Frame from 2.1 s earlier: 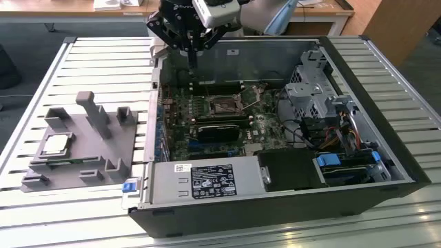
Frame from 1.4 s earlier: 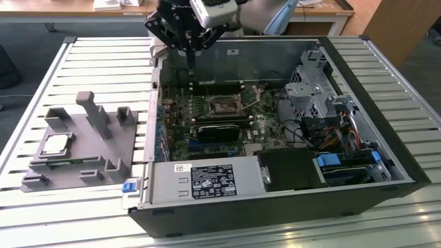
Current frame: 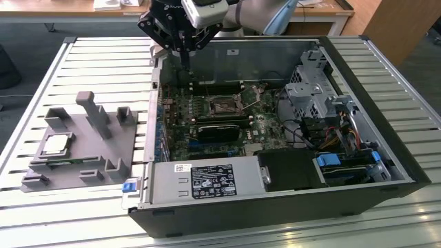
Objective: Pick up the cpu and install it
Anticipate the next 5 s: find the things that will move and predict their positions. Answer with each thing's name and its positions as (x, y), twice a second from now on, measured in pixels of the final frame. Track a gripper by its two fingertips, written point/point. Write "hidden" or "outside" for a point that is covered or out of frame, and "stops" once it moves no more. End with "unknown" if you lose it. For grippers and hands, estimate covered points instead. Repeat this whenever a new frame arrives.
gripper: (188, 75)/(187, 75) (185, 75)/(185, 75) (182, 75)/(182, 75) (177, 76)/(177, 76) (174, 76)/(173, 76) (170, 76)/(170, 76) (168, 76)/(168, 76) (166, 76)/(166, 76) (164, 76)/(163, 76) stops

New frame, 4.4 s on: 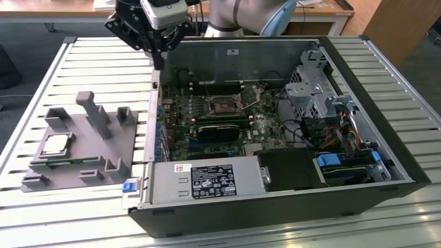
gripper: (162, 76)/(162, 76) (161, 77)/(160, 77) (159, 77)/(159, 77) (157, 77)/(157, 77) (156, 77)/(155, 77) (153, 77)/(153, 77) (150, 77)/(150, 77) (148, 77)/(147, 77) (145, 78)/(145, 78) (142, 78)/(142, 78) (139, 78)/(139, 78)

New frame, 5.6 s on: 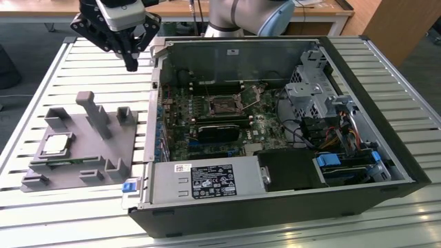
gripper: (136, 78)/(135, 78) (133, 78)/(133, 78) (131, 78)/(130, 78) (128, 78)/(128, 78) (126, 79)/(125, 79) (123, 79)/(123, 79) (120, 79)/(120, 79) (118, 79)/(117, 79) (115, 79)/(114, 79) (112, 79)/(111, 79) (108, 80)/(108, 80)

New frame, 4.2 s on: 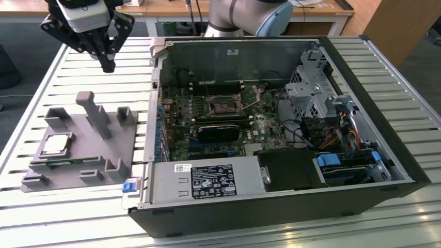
gripper: (113, 79)/(113, 79) (110, 80)/(110, 80) (106, 80)/(106, 80) (103, 80)/(103, 80) (99, 80)/(99, 80) (94, 81)/(94, 81) (90, 81)/(89, 81) (85, 81)/(84, 81) (77, 82)/(77, 82) (69, 82)/(69, 82) (60, 83)/(59, 83)

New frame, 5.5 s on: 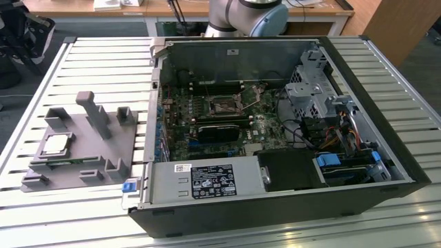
gripper: (46, 84)/(46, 84) (33, 85)/(33, 85) (24, 86)/(23, 86) (13, 87)/(12, 87) (2, 88)/(2, 88) outside outside (1, 91)/(1, 91) (3, 93)/(2, 93) stops

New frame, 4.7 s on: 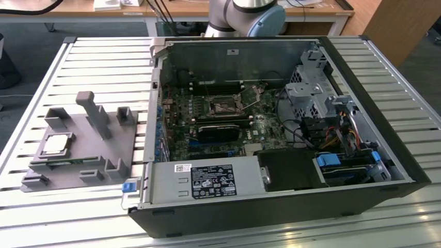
gripper: (4, 95)/(3, 95) (4, 96)/(4, 96) (5, 97)/(4, 97) (8, 98)/(3, 98) (15, 98)/outside (20, 99)/outside (21, 101)/outside (22, 102)/outside (23, 103)/outside stops

